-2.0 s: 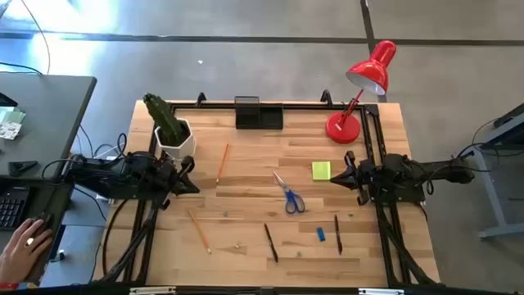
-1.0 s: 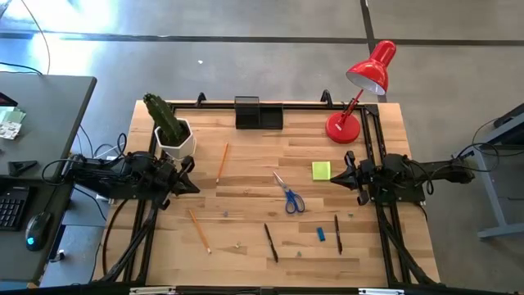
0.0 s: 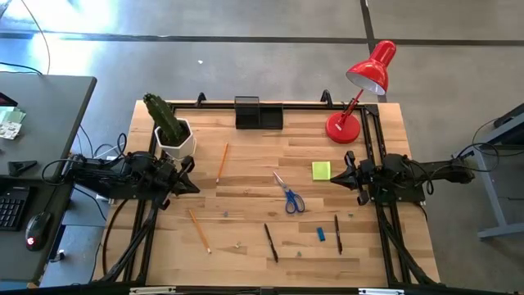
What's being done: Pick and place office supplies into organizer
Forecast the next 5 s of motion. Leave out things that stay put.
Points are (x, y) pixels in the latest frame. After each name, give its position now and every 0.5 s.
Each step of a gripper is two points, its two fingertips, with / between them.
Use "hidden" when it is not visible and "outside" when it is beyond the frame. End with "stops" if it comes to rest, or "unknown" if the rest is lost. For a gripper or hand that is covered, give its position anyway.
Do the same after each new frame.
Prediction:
robot's left gripper: (199, 192)/(199, 192) (204, 181)/(204, 181) (206, 170)/(206, 170) (203, 175)/(203, 175) (206, 181)/(206, 181) (209, 177)/(209, 177) (213, 176)/(213, 176) (221, 176)/(221, 176) (240, 188)/(240, 188) (248, 189)/(249, 197) (245, 184)/(247, 192)
robot's right gripper: (330, 181)/(330, 181) (330, 181)/(330, 181) (330, 181)/(330, 181) (329, 174)/(329, 174) (329, 166)/(329, 166) (324, 168)/(324, 167) (303, 174)/(304, 168) (275, 186)/(275, 180) (273, 193)/(272, 187) (277, 196)/(277, 190) (277, 192)/(278, 186)

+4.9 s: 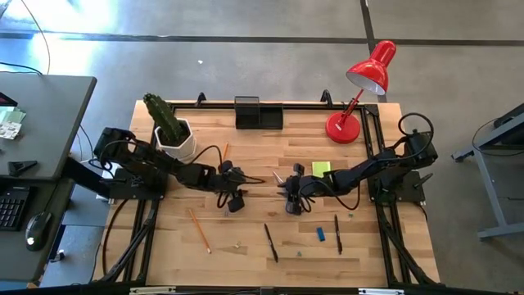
robot's left gripper: (246, 184)/(248, 192) (246, 186)/(248, 192) (247, 187)/(249, 193) (246, 188)/(248, 194) (245, 189)/(247, 196) (245, 190)/(246, 196) (245, 192)/(245, 197) (245, 193)/(246, 196) (247, 193)/(248, 196) (255, 192)/(255, 195) (263, 144)/(263, 148)
robot's right gripper: (277, 193)/(277, 187) (277, 189)/(278, 184) (277, 189)/(278, 183) (278, 188)/(279, 182) (278, 186)/(279, 181) (278, 186)/(279, 181) (278, 187)/(279, 182) (278, 188)/(279, 182) (278, 188)/(279, 182) (281, 189)/(282, 183) (288, 197)/(289, 191)

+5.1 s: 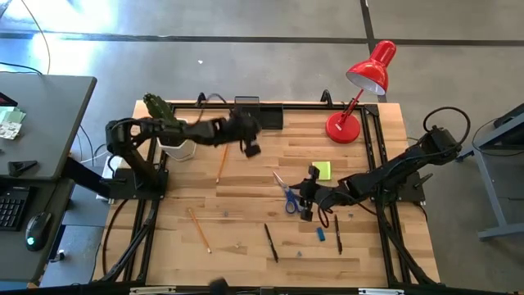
robot's left gripper: (258, 129)/(260, 132) (249, 118)/(251, 121) (250, 115)/(252, 118) (249, 114)/(253, 119) (257, 120)/(261, 128) (261, 162)/(261, 171) (254, 196)/(253, 205) (260, 206)/(257, 215) (265, 201)/(262, 210) stops
robot's right gripper: (288, 194)/(289, 188) (287, 185)/(289, 179) (287, 185)/(288, 179) (287, 185)/(288, 179) (290, 186)/(291, 181) (304, 207)/(305, 202) (326, 214)/(329, 210) (343, 216)/(348, 213) (342, 224)/(349, 221) (349, 218)/(356, 216) (348, 213)/(356, 211)

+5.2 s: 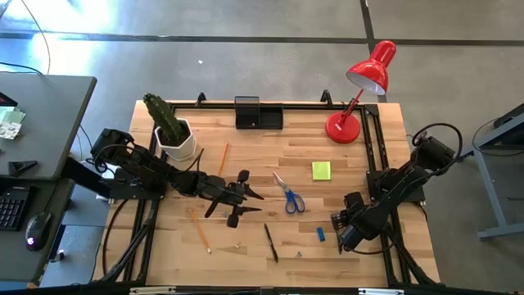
robot's left gripper: (264, 201)/(262, 210) (264, 201)/(262, 210) (264, 201)/(262, 210) (264, 201)/(262, 210) (264, 201)/(262, 210) (264, 200)/(262, 209) (264, 200)/(262, 209) (264, 199)/(262, 208) (252, 186)/(252, 195) (251, 145)/(254, 153) (250, 123)/(252, 132)
robot's right gripper: (347, 214)/(355, 212) (348, 214)/(354, 213) (348, 215)/(353, 214) (346, 215)/(351, 213) (346, 217)/(350, 215) (345, 216)/(348, 215) (335, 212)/(338, 210) (305, 184)/(308, 181) (276, 154)/(278, 151) (269, 144)/(271, 140) (252, 133)/(253, 130)

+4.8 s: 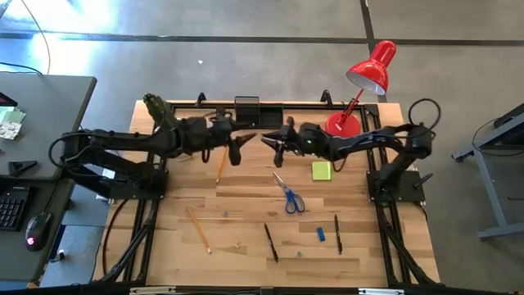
robot's left gripper: (253, 125)/(256, 133) (235, 127)/(237, 136) (231, 127)/(233, 136) (231, 127)/(233, 136) (230, 128)/(233, 137) (231, 135)/(232, 144) (234, 141)/(235, 150) (239, 146)/(240, 155) (234, 184)/(233, 193) (233, 191)/(234, 200) (223, 173)/(228, 180)
robot's right gripper: (261, 140)/(262, 136) (246, 121)/(248, 118) (246, 113)/(248, 110) (248, 115)/(251, 110) (251, 128)/(254, 120) (262, 157)/(264, 151) (283, 175)/(285, 169) (285, 184)/(287, 178) (285, 204)/(286, 197) (289, 213)/(290, 207) (291, 216)/(292, 209)

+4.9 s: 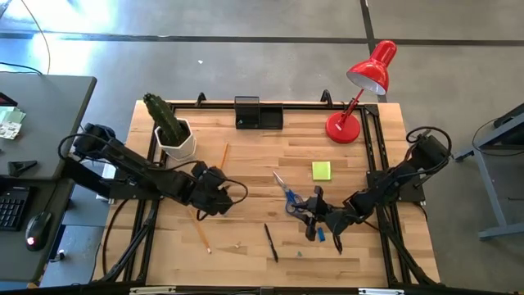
orange pencil: (223, 163) (223, 163) (223, 163) (223, 163) (223, 163) (223, 163) (223, 163) (223, 163) (223, 163) (230, 165) (236, 168)
robot's left gripper: (226, 177)/(230, 184) (224, 166)/(230, 172) (224, 162)/(229, 168) (222, 163)/(227, 169) (222, 165)/(228, 170) (218, 166)/(224, 171) (219, 167)/(225, 172) (221, 169)/(227, 173) (220, 171)/(226, 175) (222, 173)/(227, 179) (227, 180)/(227, 181)

